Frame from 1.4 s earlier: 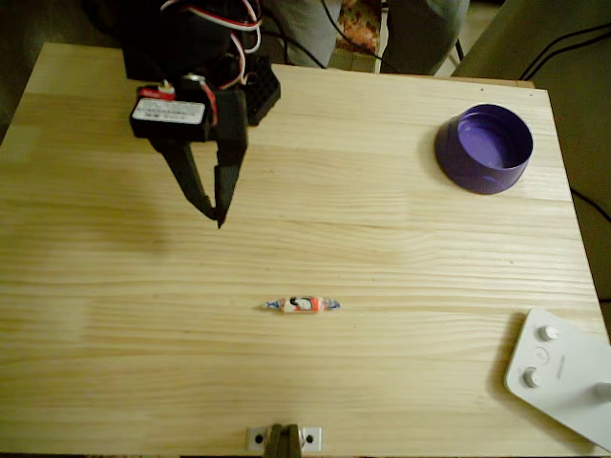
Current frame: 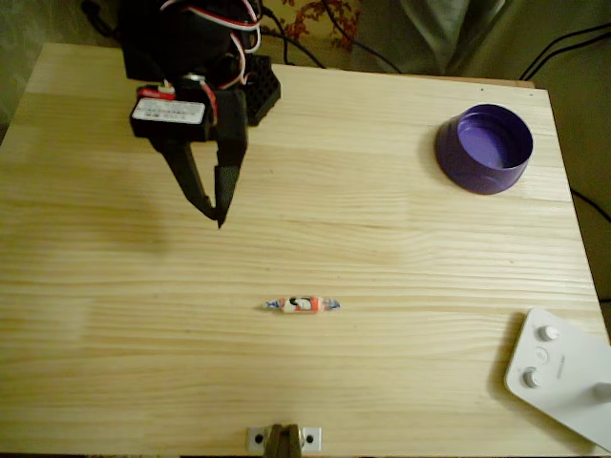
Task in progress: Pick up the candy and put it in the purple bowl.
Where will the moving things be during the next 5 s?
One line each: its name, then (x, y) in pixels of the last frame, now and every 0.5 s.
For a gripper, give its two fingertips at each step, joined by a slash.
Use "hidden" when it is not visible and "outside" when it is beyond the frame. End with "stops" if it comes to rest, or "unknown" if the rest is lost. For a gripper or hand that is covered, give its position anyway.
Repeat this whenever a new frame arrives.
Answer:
gripper: (219, 225)/(219, 225) (219, 225)/(219, 225) (220, 225)/(220, 225) (220, 225)/(220, 225) (220, 225)/(220, 225) (213, 212)/(213, 212) (243, 233)/(243, 233) (288, 264)/(288, 266) (297, 277)/(293, 296) (305, 284)/(299, 320) (304, 297)/(294, 353)

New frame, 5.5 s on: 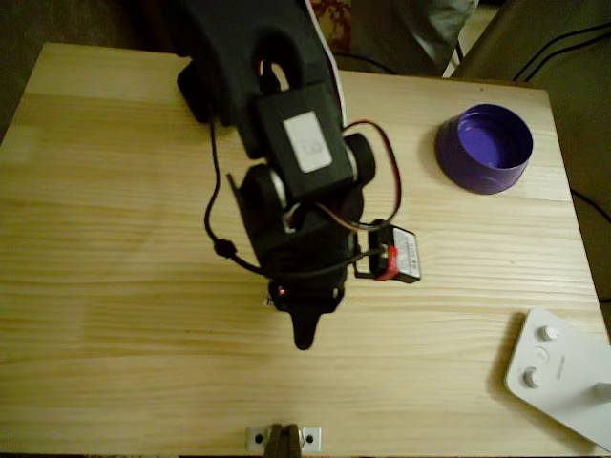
wrapped candy: (302, 304) hidden hidden hidden (307, 316) (305, 316) (295, 308) (285, 271) (321, 172) (426, 10) (482, 7)
gripper: (313, 282)/(303, 345) (312, 297)/(302, 360) (311, 290)/(305, 341) (311, 307)/(307, 328) (317, 311)/(314, 324) (312, 310)/(307, 332) (308, 300)/(306, 310) (274, 291)/(268, 302) (313, 183)/(302, 193) (432, 11)/(431, 21) outside

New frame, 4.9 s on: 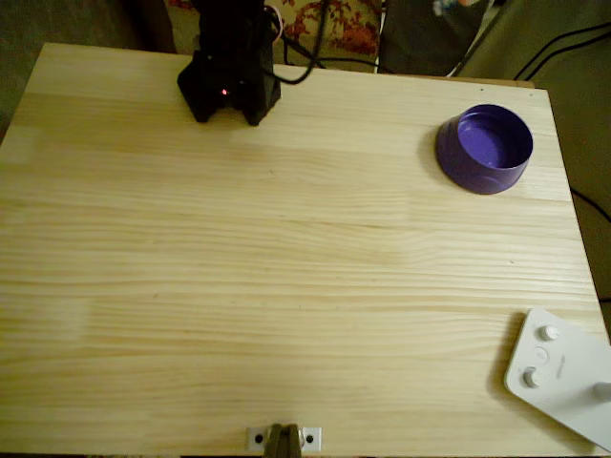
wrapped candy: (473, 0) (520, 37) (522, 69) (523, 101) (495, 141) (489, 149) stops
gripper: outside (513, 38)/(518, 47) (524, 74)/(528, 82) (521, 96)/(525, 104) (521, 98)/(535, 128) (522, 106)/(522, 106) (490, 121)/(490, 121) (353, 158)/(353, 158) (235, 176)/(235, 176) (111, 180)/(111, 180) (102, 189)/(102, 189)

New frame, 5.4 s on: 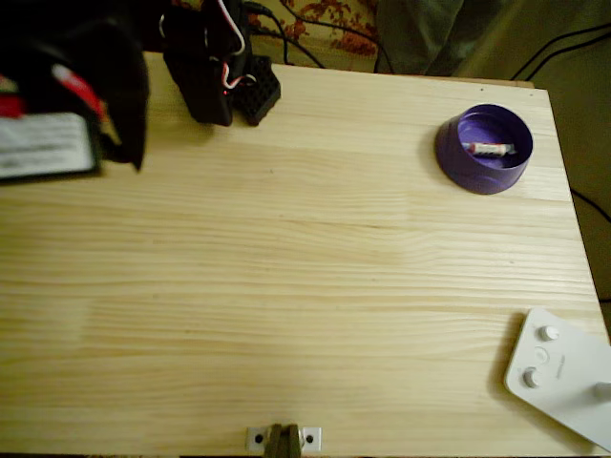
gripper: (132, 168)/(132, 168) (190, 135)/(190, 135) (196, 152)/(196, 152) (200, 187)/(199, 187) (198, 193)/(198, 193) (223, 222)/(223, 222) stops

